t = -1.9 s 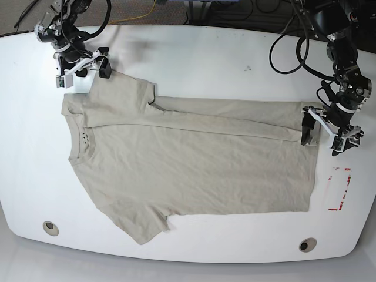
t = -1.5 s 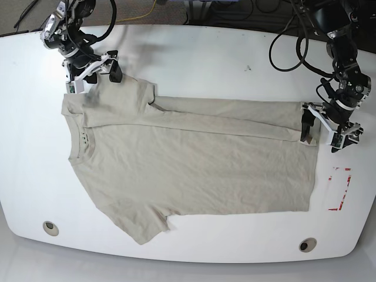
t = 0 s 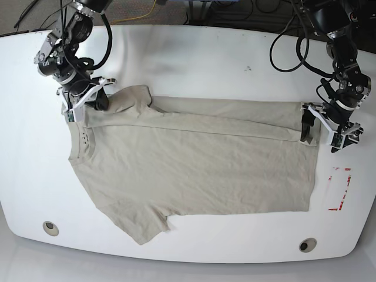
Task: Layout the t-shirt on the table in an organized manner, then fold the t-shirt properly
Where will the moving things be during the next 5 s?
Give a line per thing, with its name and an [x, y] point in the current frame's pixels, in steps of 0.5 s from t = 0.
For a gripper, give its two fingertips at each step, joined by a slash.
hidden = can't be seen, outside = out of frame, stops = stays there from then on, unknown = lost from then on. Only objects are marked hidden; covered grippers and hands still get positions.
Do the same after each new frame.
robot's left gripper: [331, 153]/[304, 143] [331, 153]/[304, 143] [330, 149]/[303, 139] [330, 149]/[303, 139] [330, 149]/[303, 139] [333, 164]/[305, 154] [333, 164]/[304, 153] [332, 163]/[304, 153] [332, 162]/[304, 152] [348, 159]/[319, 151] [350, 134]/[323, 128]
robot's right gripper: [104, 109]/[103, 109] [112, 138]/[112, 138] [118, 162]/[117, 162] [122, 171]/[117, 170] [105, 173]/[82, 171] [79, 139]/[52, 146] [75, 116]/[50, 120] [73, 110]/[49, 110] [73, 111]/[55, 109] [67, 109]/[66, 108] [68, 106]/[67, 106]

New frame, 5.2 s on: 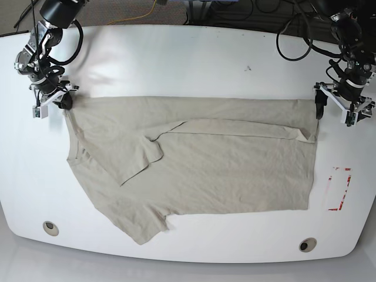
beige t-shirt: [188, 157] [188, 157] [187, 154] [186, 151] [184, 147] [185, 125] [186, 103] [184, 97] stops
robot's left gripper: [347, 127]/[320, 121] [331, 119]/[306, 112] [323, 117]/[298, 109] [306, 115]/[297, 112] [307, 104]/[305, 103] [311, 79]/[310, 79] [318, 59]/[317, 59] [330, 61]/[318, 55] [350, 70]/[328, 58] [362, 94]/[338, 85] [344, 113]/[319, 103]
robot's right gripper: [69, 107]/[68, 106] [70, 107]/[69, 107] [70, 107]/[69, 107] [70, 104]/[69, 104] [65, 89]/[63, 89] [57, 66]/[55, 66] [58, 47]/[57, 47] [58, 44]/[57, 44] [58, 44]/[56, 45] [58, 47]/[57, 47] [60, 51]/[58, 51]

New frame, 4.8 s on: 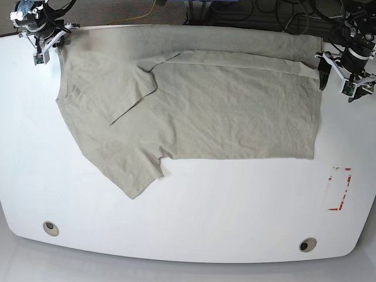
robot's left gripper: [347, 103]/[323, 93] [349, 137]/[323, 129] [351, 152]/[325, 146] [340, 159]/[315, 152] [329, 174]/[305, 168] [310, 179]/[287, 170] [308, 179]/[285, 170] [308, 177]/[285, 168] [308, 177]/[285, 168] [307, 175]/[285, 166] [311, 174]/[288, 165]
robot's right gripper: [60, 47]/[58, 47] [58, 58]/[51, 59] [59, 68]/[35, 71] [66, 112]/[41, 115] [78, 154]/[54, 158] [90, 178]/[68, 180] [97, 182]/[78, 180] [95, 165]/[77, 162] [96, 156]/[76, 156] [91, 151]/[80, 151] [87, 150]/[86, 150]

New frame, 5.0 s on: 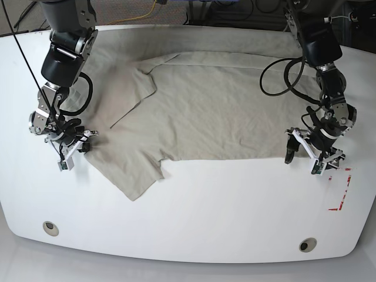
beige t-shirt: [183, 98] [183, 98] [183, 98] [183, 98] [184, 99] [185, 100] [185, 102] [185, 101] [185, 96] [186, 89] [187, 80]
robot's left gripper: [311, 174]/[288, 165] [326, 171]/[303, 165] [321, 157]/[300, 151] [317, 154]/[296, 149] [309, 158]/[288, 151] [299, 155]/[295, 153] [300, 157]/[300, 157] [301, 165]/[300, 165] [302, 154]/[301, 153] [307, 141]/[306, 141] [305, 125]/[304, 125]
robot's right gripper: [87, 150]/[86, 150] [88, 151]/[88, 151] [89, 151]/[88, 151] [89, 149]/[89, 149] [89, 149]/[88, 149] [89, 149]/[88, 149] [84, 148]/[83, 148] [77, 149]/[76, 150] [69, 141]/[68, 142] [69, 124]/[68, 124] [74, 104]/[74, 105]

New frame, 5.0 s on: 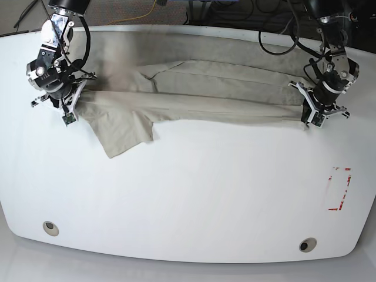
beige t-shirt: [187, 80] [188, 79] [192, 79] [193, 78] [193, 78] [193, 78] [193, 78] [193, 78] stops
robot's left gripper: [305, 125]/[304, 125] [320, 123]/[300, 112] [342, 137]/[319, 127] [343, 151]/[318, 141] [343, 153]/[318, 143] [343, 153]/[318, 143] [343, 153]/[318, 143] [344, 153]/[318, 143] [343, 149]/[318, 138] stops
robot's right gripper: [74, 104]/[74, 105] [86, 92]/[67, 100] [81, 118]/[51, 127] [110, 138]/[83, 142] [120, 138]/[95, 141] [128, 133]/[103, 136] [131, 131]/[110, 135] [133, 129]/[127, 130] [125, 137]/[124, 137] [132, 130]/[131, 130] [139, 99]/[139, 100]

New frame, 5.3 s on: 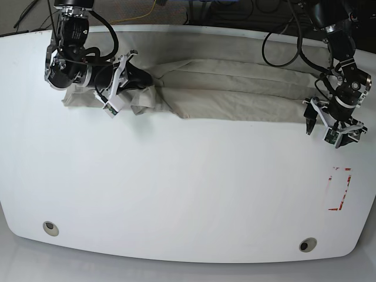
robot's right gripper: [149, 84]/[149, 85] [164, 58]/[164, 59] [165, 37]/[156, 61] [151, 69]/[140, 92] [150, 93]/[136, 111] [163, 85]/[144, 101] [158, 92]/[145, 102] [149, 94]/[144, 97] [168, 75]/[164, 78] [199, 64]/[197, 68] [165, 73]/[160, 80]

